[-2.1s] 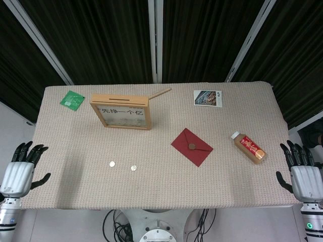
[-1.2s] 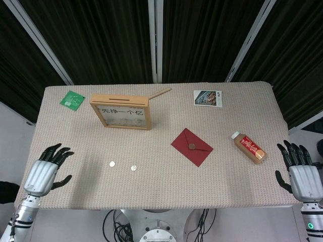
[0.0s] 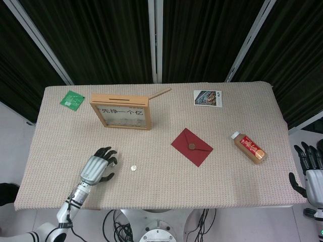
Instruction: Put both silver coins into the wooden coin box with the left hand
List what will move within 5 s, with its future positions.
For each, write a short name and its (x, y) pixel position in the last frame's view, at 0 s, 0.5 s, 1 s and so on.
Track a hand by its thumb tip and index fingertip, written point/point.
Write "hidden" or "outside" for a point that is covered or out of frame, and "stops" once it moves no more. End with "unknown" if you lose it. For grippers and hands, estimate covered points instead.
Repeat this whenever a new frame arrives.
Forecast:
left robot hand: (114, 173)/(116, 163) (112, 172)/(114, 163) (111, 171)/(114, 162) (110, 171)/(113, 162) (110, 170)/(112, 163) (110, 169)/(112, 163) (111, 167)/(112, 163) (111, 165)/(112, 162) (111, 165)/(112, 161) (112, 164)/(112, 162) (110, 160)/(110, 158)

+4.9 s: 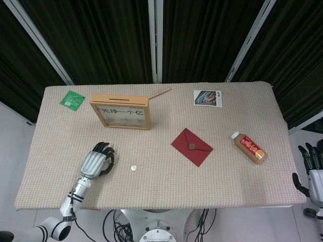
silver coin: (113, 163) (102, 144) (105, 109) (116, 98) (118, 98) (117, 99) hidden hidden hidden hidden hidden
left robot hand: (113, 164)/(113, 161) (101, 146)/(101, 143) (105, 111)/(105, 108) (115, 100)/(116, 97) (117, 99)/(117, 96) (117, 100)/(116, 98) (116, 99)/(118, 88) (123, 124)/(130, 113) (117, 167)/(122, 158) (128, 175)/(133, 168) (131, 174)/(136, 167)
right robot hand: (294, 173)/(299, 146) (293, 170)/(297, 143) (291, 167)/(296, 140) (288, 166)/(292, 139) (290, 167)/(295, 140) (289, 167)/(293, 140) (290, 166)/(295, 139) (291, 166)/(296, 139) (293, 168)/(298, 141) (296, 169)/(302, 141) (298, 169)/(304, 142)

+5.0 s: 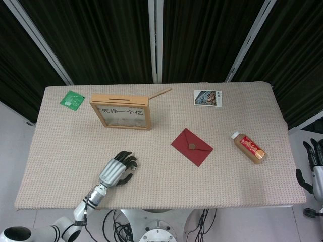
left robot hand: (131, 174)/(136, 167) (131, 173)/(135, 166) (130, 173)/(134, 165) (130, 173)/(134, 166) (130, 172)/(134, 167) (131, 171)/(135, 167) (131, 170)/(135, 166) (132, 168)/(136, 165) (133, 168)/(136, 165) (134, 169)/(137, 166) (136, 169)/(143, 157)

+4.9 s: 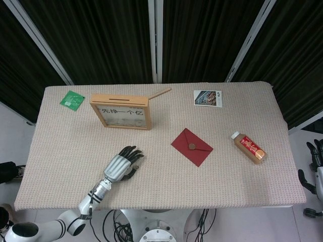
silver coin: (136, 167) (136, 167) (136, 167) (136, 166) (136, 165) (129, 154) (107, 121) (112, 100) (118, 95) (120, 97) (119, 98)
left robot hand: (135, 169)/(143, 156) (137, 169)/(141, 160) (135, 169)/(138, 162) (135, 168)/(136, 164) (136, 166)/(137, 163) (128, 155)/(130, 153) (106, 122)/(107, 119) (111, 102)/(112, 99) (117, 96)/(118, 93) (119, 98)/(119, 96) (118, 99)/(118, 97)

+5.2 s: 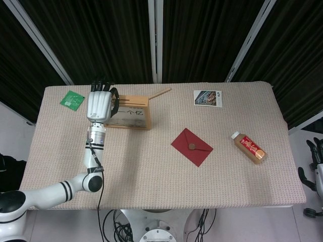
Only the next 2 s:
left robot hand: (118, 100)/(118, 97) (118, 100)/(119, 85) (112, 110)/(113, 90) (87, 145)/(89, 123) (62, 169)/(64, 146)
right robot hand: (300, 168)/(307, 141) (300, 168)/(308, 141) (298, 168)/(305, 141) (292, 169)/(296, 142) (284, 171)/(286, 144)

